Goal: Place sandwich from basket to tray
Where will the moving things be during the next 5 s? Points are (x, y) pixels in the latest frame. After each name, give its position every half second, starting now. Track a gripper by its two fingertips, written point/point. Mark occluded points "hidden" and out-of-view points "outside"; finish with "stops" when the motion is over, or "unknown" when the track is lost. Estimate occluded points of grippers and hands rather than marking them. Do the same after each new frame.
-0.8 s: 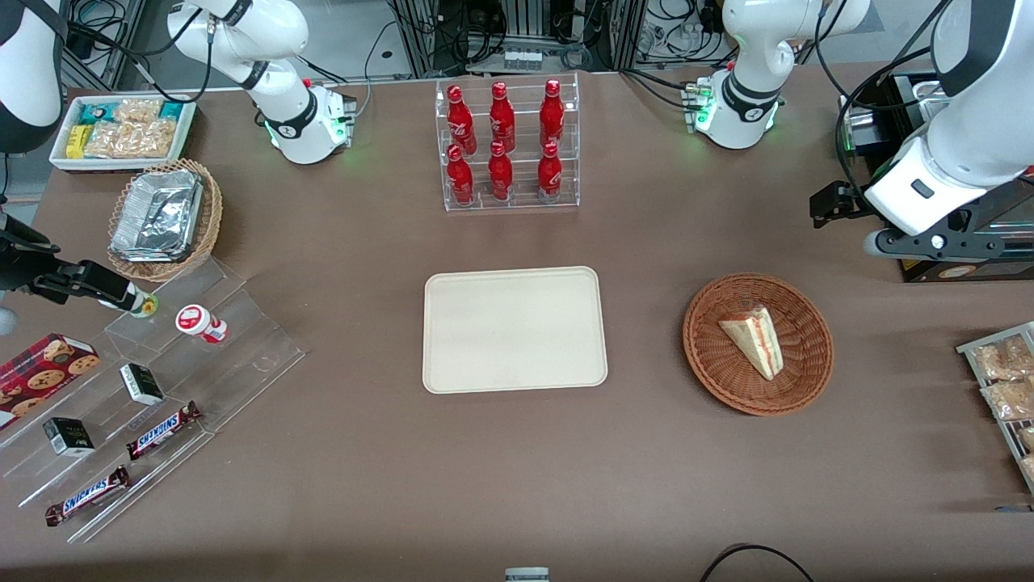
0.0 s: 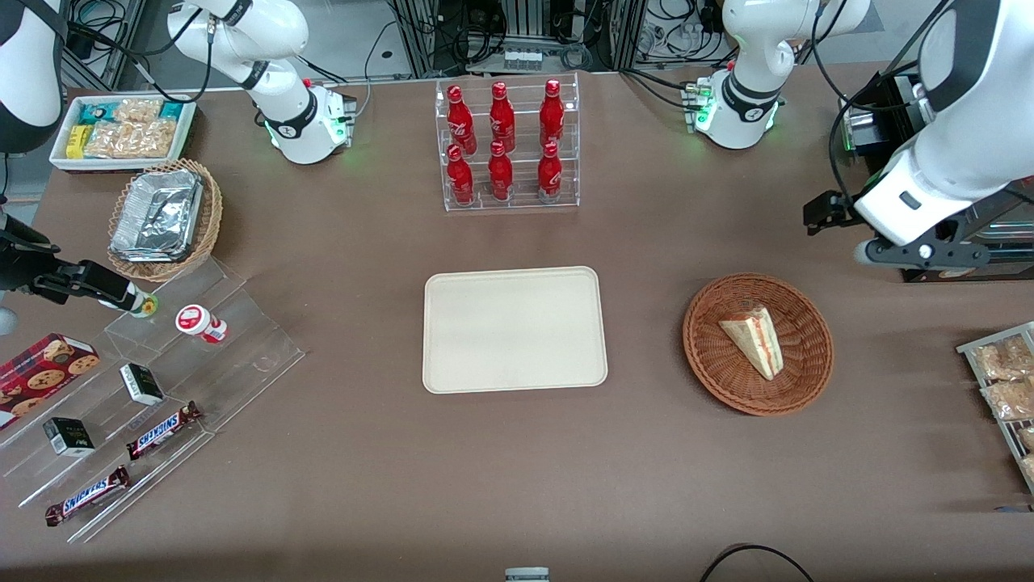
triangular sandwich: (755, 341) (755, 341) (755, 341) (755, 341) (755, 341) (755, 341) (755, 341) (755, 341) (756, 341) (757, 341) (702, 338)
gripper: (812, 229)/(876, 232) (790, 256)/(849, 259) (774, 280)/(828, 283) (761, 301)/(811, 301) (756, 318)/(800, 303) (750, 331)/(784, 305) (744, 331)/(776, 305) (736, 331)/(767, 307) (743, 326)/(756, 316) (752, 322)/(757, 318) (712, 313)/(719, 310)

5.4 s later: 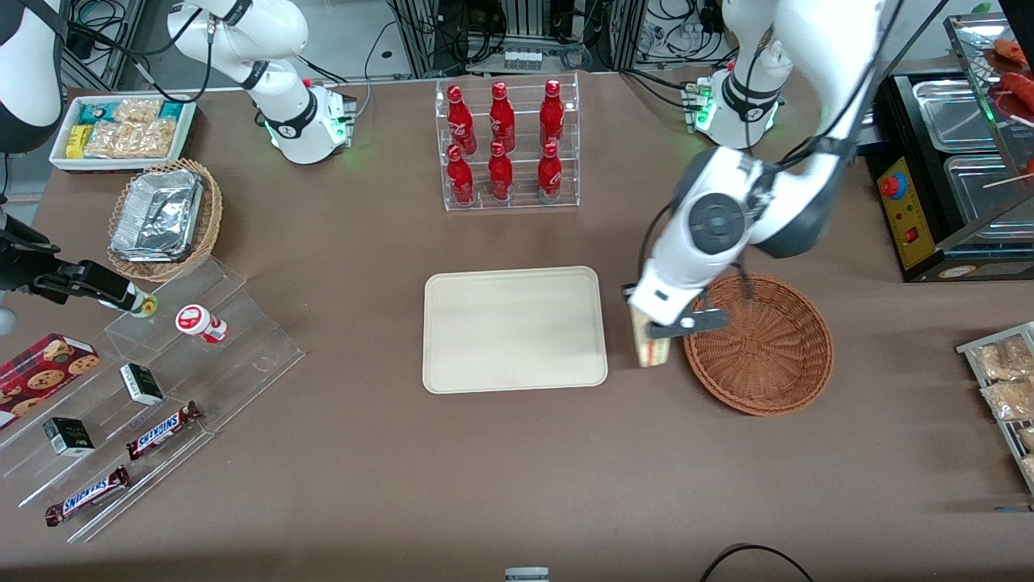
triangular sandwich: (651, 335) (578, 338) (549, 336) (535, 332) (521, 328) stops
gripper: (648, 302)/(655, 300) (576, 311)/(583, 310) (527, 312)/(534, 311) (509, 305)/(515, 304) (510, 303)/(517, 301) (512, 304)/(519, 303) (493, 311)/(529, 302) (507, 318)/(554, 310) (576, 316)/(629, 310) (659, 313)/(715, 309) (727, 291)/(785, 292)

